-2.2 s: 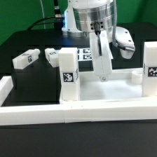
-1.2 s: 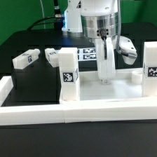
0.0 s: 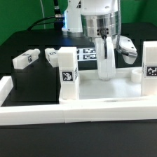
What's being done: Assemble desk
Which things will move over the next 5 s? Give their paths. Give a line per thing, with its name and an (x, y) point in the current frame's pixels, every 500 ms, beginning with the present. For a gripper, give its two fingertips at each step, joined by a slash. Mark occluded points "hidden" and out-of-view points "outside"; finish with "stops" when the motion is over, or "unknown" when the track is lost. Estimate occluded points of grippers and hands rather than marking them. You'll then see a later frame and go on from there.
white desk tabletop: (110, 87) (104, 86) (99, 84) (100, 81) (103, 79) (105, 78) (103, 78) (93, 74) (88, 74) (101, 74) (104, 75)
white desk leg: (69, 73) (64, 75) (70, 74) (98, 71) (126, 67) (131, 60) (136, 56) (128, 47) (123, 45) (134, 42) (135, 42)
white desk leg: (151, 68) (143, 65) (140, 59) (137, 49) (128, 43) (115, 40) (107, 40) hidden hidden (74, 44) (72, 45)
gripper: (105, 77)/(105, 78) (94, 77)/(94, 78) (86, 75)/(87, 76) (79, 73)/(81, 73) (76, 78)/(78, 78) (73, 78)/(75, 78) (73, 80)/(75, 80) (70, 81)/(72, 80) (74, 84)/(75, 83) (99, 85)/(99, 84) (100, 87)/(100, 86)

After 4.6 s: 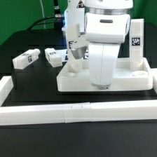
white desk tabletop: (105, 74) (104, 76) (110, 85) (110, 86) stops
white desk leg: (136, 41) (134, 42) (140, 49) (140, 50) (140, 51) stops
white desk leg: (74, 44) (72, 45) (73, 52) (73, 53) (73, 54) stops
gripper: (102, 86)/(102, 85) (100, 87)/(101, 86) (109, 97)/(109, 96) (110, 100)/(110, 97) (110, 99)/(109, 84) (110, 99)/(109, 83) (97, 69)/(99, 56) (80, 65)/(92, 54) (52, 33)/(75, 26) (42, 30)/(69, 26) (33, 27)/(58, 22)

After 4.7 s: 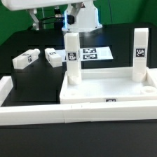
gripper: (41, 28)/(68, 24) (34, 31)/(58, 26) (40, 39)/(63, 34) (47, 49)/(68, 44) (47, 51)/(68, 46) (43, 52)/(64, 47) (41, 52)/(62, 48) (41, 58)/(61, 53) (42, 57)/(62, 52) stops

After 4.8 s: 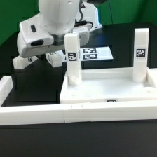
white desk leg: (53, 57) (53, 57) (53, 57) (53, 57) (54, 57) (56, 57) (56, 56) (55, 46) (56, 40) (79, 12) (89, 12)
gripper: (42, 58)/(62, 53) (43, 58)/(62, 53) (44, 59)/(63, 55) (44, 60)/(64, 56) (45, 58)/(64, 54) (50, 57)/(59, 55) (50, 57)/(59, 55) (49, 45)/(58, 43) (49, 40)/(58, 38) (72, 9)/(82, 7) (77, 8)/(88, 7)

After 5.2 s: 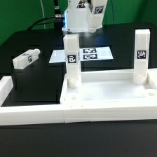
white desk leg: (97, 10) (99, 5) (115, 5) (134, 11) (141, 20) (143, 29) (149, 45) (151, 57) (154, 62) (155, 63) (155, 64)
gripper: (90, 2)/(102, 0) outside outside (129, 0)/outside (129, 14)/(145, 13) (133, 18)/(150, 17) (141, 38)/(156, 37) (143, 53)/outside (148, 54)/outside (149, 55)/outside (148, 55)/outside

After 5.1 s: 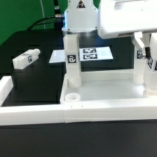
white desk leg: (155, 65) (156, 67) (156, 68) (156, 68) (156, 68) (156, 68) (156, 68) (156, 68) (155, 67) (154, 67) (152, 67)
gripper: (149, 56)/outside (149, 59)/outside (140, 60)/outside (139, 60)/outside (143, 50)/outside (142, 51)/outside (142, 54)/outside (137, 54)/outside (136, 56)/outside (140, 55)/outside (148, 54)/outside

